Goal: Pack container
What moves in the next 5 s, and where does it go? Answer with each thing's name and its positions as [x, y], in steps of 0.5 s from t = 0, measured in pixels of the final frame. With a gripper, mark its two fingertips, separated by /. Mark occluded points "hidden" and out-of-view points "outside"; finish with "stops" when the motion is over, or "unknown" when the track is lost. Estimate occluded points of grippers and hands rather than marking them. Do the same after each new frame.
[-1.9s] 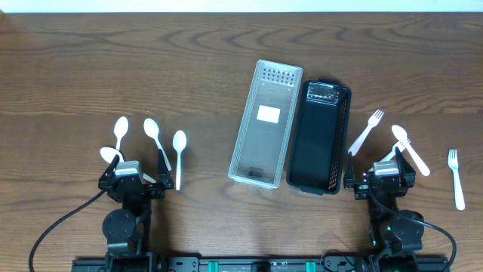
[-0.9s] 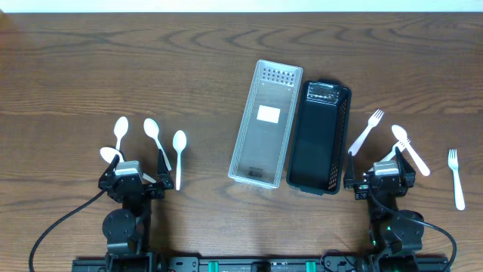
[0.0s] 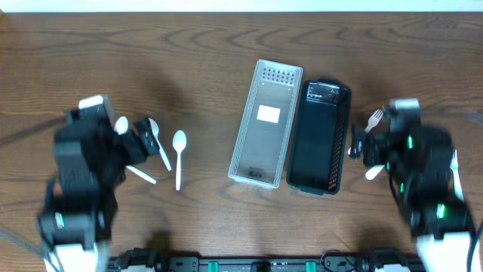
clear plastic basket: [266, 124] [266, 124] [266, 124] [256, 123] [251, 123] stops
black plastic basket: [319, 137] [319, 137] [319, 137] [308, 134] [301, 132] stops
white plastic fork: [366, 132] [366, 132] [366, 132] [366, 132] [366, 132] [366, 132] [366, 132] [363, 131] [364, 134] [325, 136] [285, 139]
robot's left gripper: [104, 130]/[147, 119] [117, 133]/[157, 125] stops
robot's right gripper: [353, 122]/[397, 120] [384, 100]/[384, 100] [364, 119]/[364, 119] [333, 120]/[333, 120] [330, 115]/[352, 116] [360, 112]/[388, 122] [355, 125]/[381, 137] [360, 127]/[366, 130] [364, 130]/[365, 130] [320, 91]/[322, 91] [296, 120]/[317, 119]

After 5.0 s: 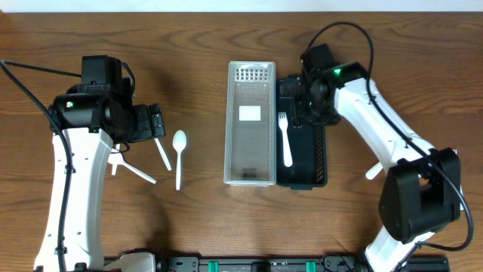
white plastic fork: [388, 159] [388, 159] [388, 159] [388, 159] [388, 159] [388, 159] [384, 153] [378, 132] [329, 114] [308, 127] [306, 131]
robot's right gripper: [296, 120]/[317, 119] [387, 89]/[421, 113] [376, 134]/[404, 157] [373, 140]/[399, 162] [376, 144]/[403, 165] [383, 147]/[397, 159] [388, 152]/[390, 153] [382, 139]/[383, 140] [322, 98]/[323, 98] [297, 114]/[320, 113] [396, 91]/[439, 92]

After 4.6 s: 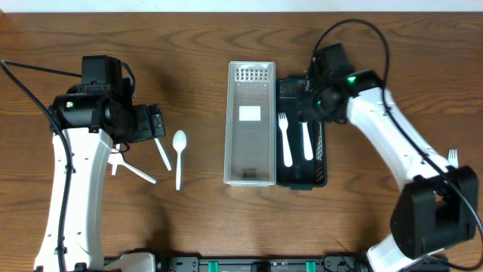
white wide-handled spoon: hidden [411, 150] [411, 150] [411, 150] [411, 150] [411, 150] [411, 150] [410, 150] [408, 150] [391, 148] [329, 111]
robot's right gripper: [301, 111]/[325, 109] [405, 101]/[445, 100] [388, 129]/[419, 126] [386, 131]/[416, 129] [390, 135]/[420, 132] [385, 132]/[415, 130] [386, 132]/[414, 130] [394, 132]/[407, 131] [395, 132]/[406, 131] [387, 127]/[397, 128] [320, 77]/[332, 77]

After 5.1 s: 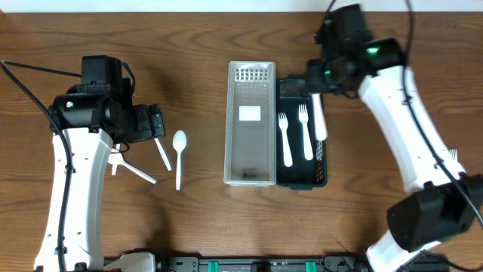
white wide-handled spoon: [317, 104] [300, 146] [297, 155] stops
pale mint plastic fork: [456, 179] [456, 179] hidden [456, 179] [455, 179] [454, 179] [452, 179] [449, 177] [441, 170] [439, 169] [438, 165]
robot's right gripper: [306, 82]/[317, 82] [285, 114]/[311, 113] [389, 89]/[431, 102] [471, 131]/outside [431, 164]/[464, 180] [432, 164]/[464, 177] [443, 168]/[454, 173] [441, 166]/[451, 170] [440, 163]/[444, 165] [439, 162]/[442, 163] [438, 159]/[440, 160]

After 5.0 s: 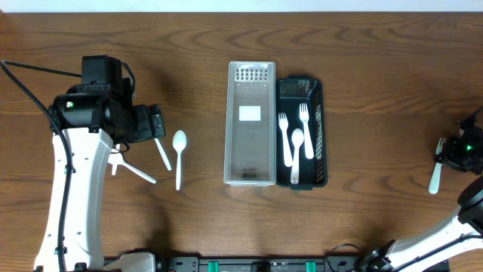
pale mint plastic fork: [438, 165] [425, 147] [390, 111] [324, 113] [301, 143] [304, 146] stops
robot's left gripper: [117, 133]/[158, 126] [117, 133]/[158, 126] [117, 133]/[158, 126] [117, 133]/[158, 126] [117, 133]/[158, 126] [137, 129]/[177, 129] [157, 145]/[192, 145] [162, 152]/[195, 154] [167, 150]/[198, 157] [168, 151]/[199, 158] [178, 158]/[187, 160]
robot's right gripper: [438, 159]/[440, 160] [443, 150]/[444, 151] [419, 102]/[420, 102] [310, 108]/[310, 107] [285, 134]/[308, 127] [320, 83]/[363, 75] [365, 80]/[409, 82] [364, 80]/[407, 82] [362, 83]/[405, 85] stops

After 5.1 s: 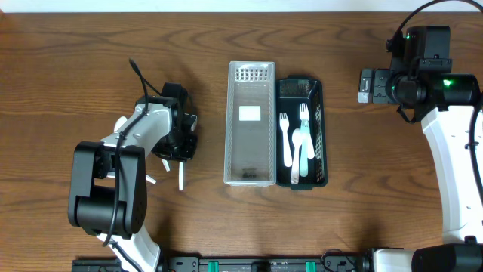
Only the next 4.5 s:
white thin-handled spoon: [181, 159] [180, 158] [225, 103] [239, 121] [254, 140] [260, 147] stops
white thin-handled spoon: [157, 142] [157, 142] [157, 142] [157, 142] [157, 142] [157, 142] [157, 142] [157, 142] [162, 140] [211, 126]
robot's left gripper: [180, 159]/[185, 160] [180, 156]/[181, 156] [228, 103]/[229, 103] [253, 132]/[258, 132] [149, 97]/[190, 91] [135, 138]/[167, 125] [143, 150]/[174, 137] [154, 146]/[164, 142] [159, 147]/[160, 146] [218, 107]/[219, 107]

